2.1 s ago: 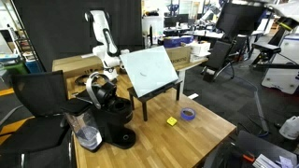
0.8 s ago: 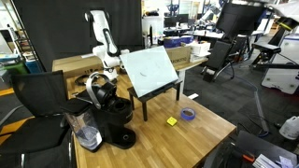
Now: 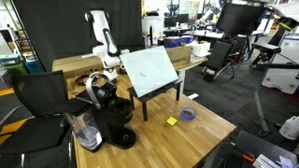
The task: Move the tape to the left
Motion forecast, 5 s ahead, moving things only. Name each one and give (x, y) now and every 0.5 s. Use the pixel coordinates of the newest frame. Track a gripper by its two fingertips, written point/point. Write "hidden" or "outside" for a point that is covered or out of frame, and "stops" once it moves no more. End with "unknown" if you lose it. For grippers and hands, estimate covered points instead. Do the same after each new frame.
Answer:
gripper: (214, 68)/(207, 79) (213, 69)/(206, 79) (208, 71)/(201, 78) (205, 76)/(198, 82) (202, 83)/(193, 88) (198, 84)/(189, 89) (196, 89)/(186, 94) (196, 89)/(187, 94) (198, 100)/(190, 106) (195, 107)/(187, 113) (193, 113)/(185, 119)

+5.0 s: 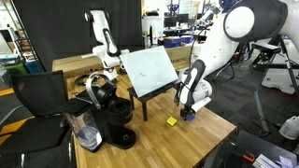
blue tape roll: (188, 114) (188, 114) (188, 114) (188, 114) (188, 114) (188, 114) (186, 114) (187, 116) (191, 120) (190, 122) (187, 124)
gripper: (193, 113)/(185, 119) (191, 112)/(184, 118) (189, 111)/(183, 119) (189, 111)/(183, 118) (187, 111)/(181, 118) (186, 114)/(180, 120) (182, 116)/(180, 118) (184, 118)/(183, 119) (187, 123)/(186, 125) (186, 124)/(184, 125) (183, 126)/(182, 128)

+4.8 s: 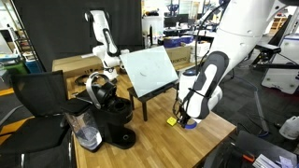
blue tape roll: (189, 123) (184, 127) (180, 133) (175, 140) (175, 143) (174, 143) (166, 145) (156, 156) (150, 165) hidden hidden
gripper: (184, 125)/(183, 126) (180, 129)/(179, 131) (176, 136)/(175, 138) (174, 143)/(174, 146) (174, 146)/(174, 148) (174, 146)/(174, 148) (166, 149)/(166, 152) (154, 158)/(153, 161) (147, 166)/outside outside outside

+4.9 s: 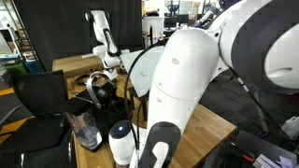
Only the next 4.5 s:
gripper: outside outside outside (137, 166)/outside (138, 160)/outside (144, 146)/(136, 165) (158, 139)/(148, 154) (170, 134)/(158, 146) (177, 123)/(164, 132) unknown

